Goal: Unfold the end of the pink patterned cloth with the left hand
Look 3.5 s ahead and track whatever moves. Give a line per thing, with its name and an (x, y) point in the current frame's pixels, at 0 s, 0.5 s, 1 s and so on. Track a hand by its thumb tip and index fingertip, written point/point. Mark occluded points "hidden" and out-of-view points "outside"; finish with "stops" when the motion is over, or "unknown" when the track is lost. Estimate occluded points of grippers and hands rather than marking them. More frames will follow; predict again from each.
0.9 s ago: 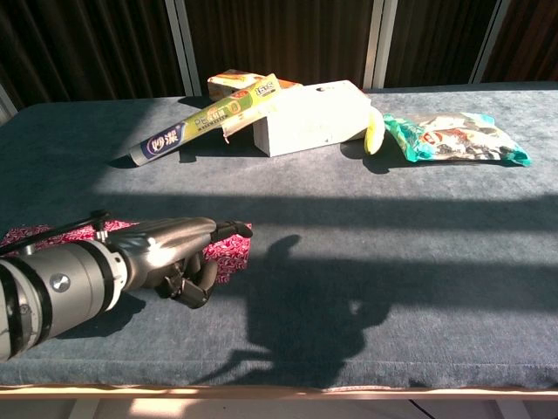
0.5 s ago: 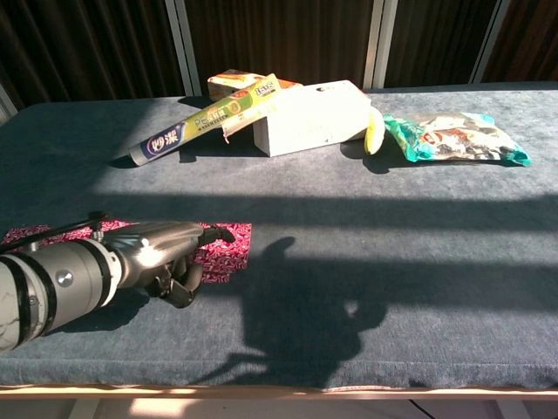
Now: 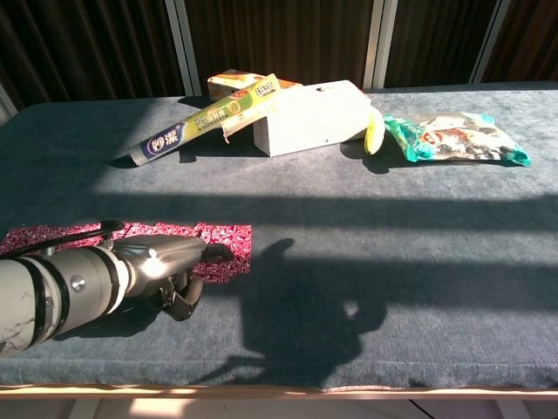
pink patterned card: (229, 251) (234, 285) (216, 318) (216, 318) (217, 320) (222, 334) (225, 341) (225, 342)
pink patterned card: (213, 252) (215, 252) (227, 257) (227, 257) (232, 261) (256, 282) (270, 293) (272, 296)
left robot hand: (198, 279)/(232, 258) (201, 308)/(239, 296) (178, 310)/(220, 304) (183, 272)/(225, 248) (199, 291)/(237, 268) (218, 319)/(260, 291) (240, 337)/(285, 306) (213, 287)/(271, 251)

